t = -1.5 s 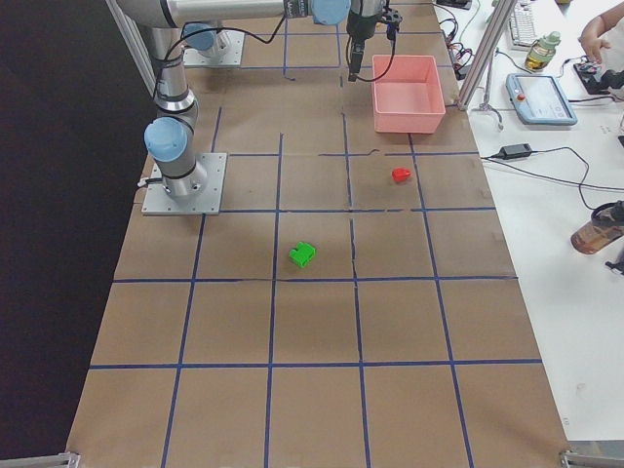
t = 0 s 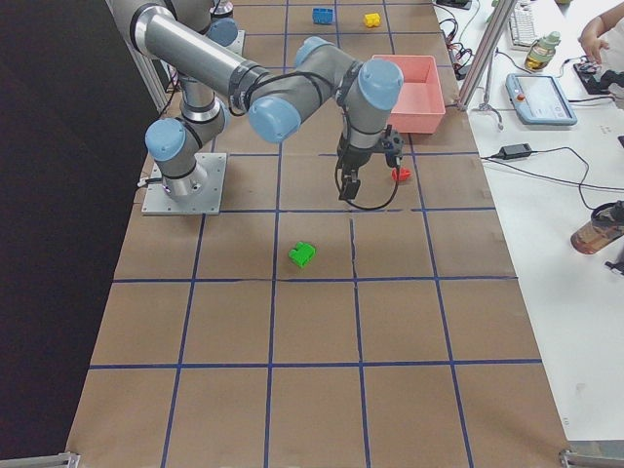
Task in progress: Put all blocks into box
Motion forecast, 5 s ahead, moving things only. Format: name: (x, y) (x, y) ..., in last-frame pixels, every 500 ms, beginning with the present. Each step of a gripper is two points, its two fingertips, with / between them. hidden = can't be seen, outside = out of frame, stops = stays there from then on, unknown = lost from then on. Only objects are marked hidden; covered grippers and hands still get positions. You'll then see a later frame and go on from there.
green block: (302, 254) (302, 254) (302, 254) (302, 254) (302, 255) (301, 256) (300, 256) (300, 256) (306, 254) (317, 249) (359, 188)
blue block: (323, 16) (323, 16) (323, 16) (324, 16) (333, 18) (363, 29) (387, 43) (391, 72) (393, 85) (393, 85) hidden
robot's left gripper: outside (329, 1)/(325, 10) (327, 12)/(322, 20) (327, 15)/(325, 20) (341, 14)/(339, 17) (371, 22)/(368, 25) (397, 45)/(393, 49) (402, 58)/(395, 65) (404, 36)/(394, 47) (390, 7)/(384, 17) outside/(379, 11)
robot's right gripper: (343, 167)/(344, 196) (314, 196)/(325, 226) (303, 209)/(324, 234) (292, 233)/(314, 252) (289, 238)/(310, 256) (292, 243)/(313, 260) (291, 244)/(312, 261) (295, 248)/(309, 259) (303, 247)/(317, 259) (332, 224)/(344, 238) (369, 170)/(379, 185)

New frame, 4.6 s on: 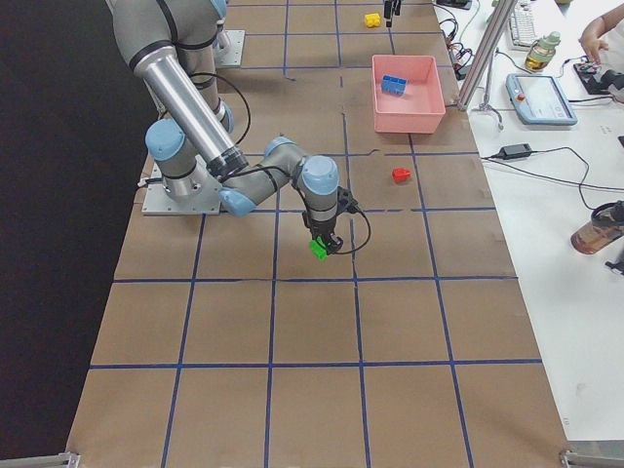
green block: (319, 249) (367, 176) (392, 130) (405, 100) (409, 92) (407, 99) (405, 104) (405, 104) hidden hidden hidden
yellow block: (371, 20) (371, 20) hidden hidden hidden hidden hidden hidden hidden hidden (408, 76)
robot's left gripper: (388, 4)/(383, 15) (379, 0)/(378, 12) (374, 8)/(378, 19) (370, 11)/(374, 21) (369, 14)/(373, 25) (370, 20)/(372, 28) (376, 18)/(378, 25) (396, 28)/(394, 36) (403, 54)/(397, 62) (403, 58)/(393, 69) (391, 43)/(381, 55)
robot's right gripper: (338, 217)/(350, 232) (375, 160)/(384, 174) (400, 108)/(407, 121) (411, 79)/(415, 91) (407, 85)/(409, 97) (410, 76)/(414, 93) (414, 73)/(416, 92) (422, 96)/(426, 115) (422, 124)/(429, 145) (414, 145)/(422, 164) (404, 159)/(411, 178)

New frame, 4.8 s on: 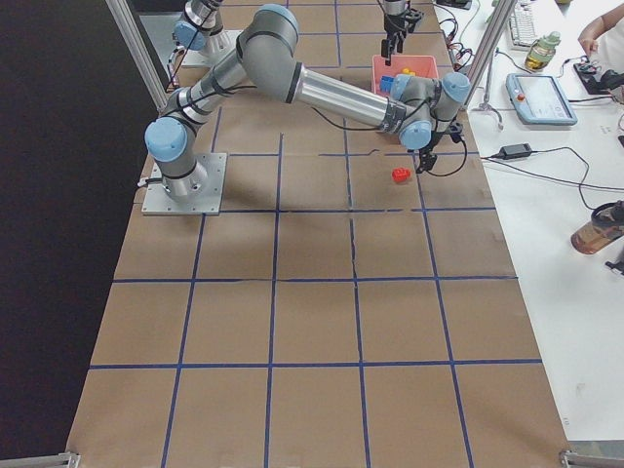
red block: (401, 175) (401, 175) (408, 167) (419, 155) (415, 133) (409, 111) (405, 96) (404, 102) hidden hidden hidden
robot's left gripper: (399, 52)/(389, 64) (383, 29)/(373, 41) outside/(359, 11) outside outside outside stops
robot's right gripper: (410, 152)/(418, 172) (399, 163)/(405, 182) (402, 168)/(405, 176) (420, 151)/(423, 159) (426, 113)/(427, 120) (414, 87)/(414, 94) (408, 92)/(408, 99) (410, 84)/(410, 102) (408, 85)/(411, 102) (412, 81)/(415, 99) (400, 71)/(403, 91)

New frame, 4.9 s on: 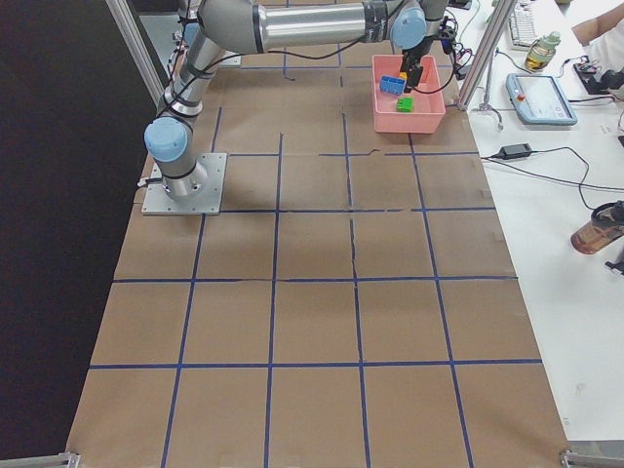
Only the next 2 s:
robot's right gripper: (403, 73)/(407, 93) (371, 60)/(373, 80) (344, 60)/(344, 79) stops

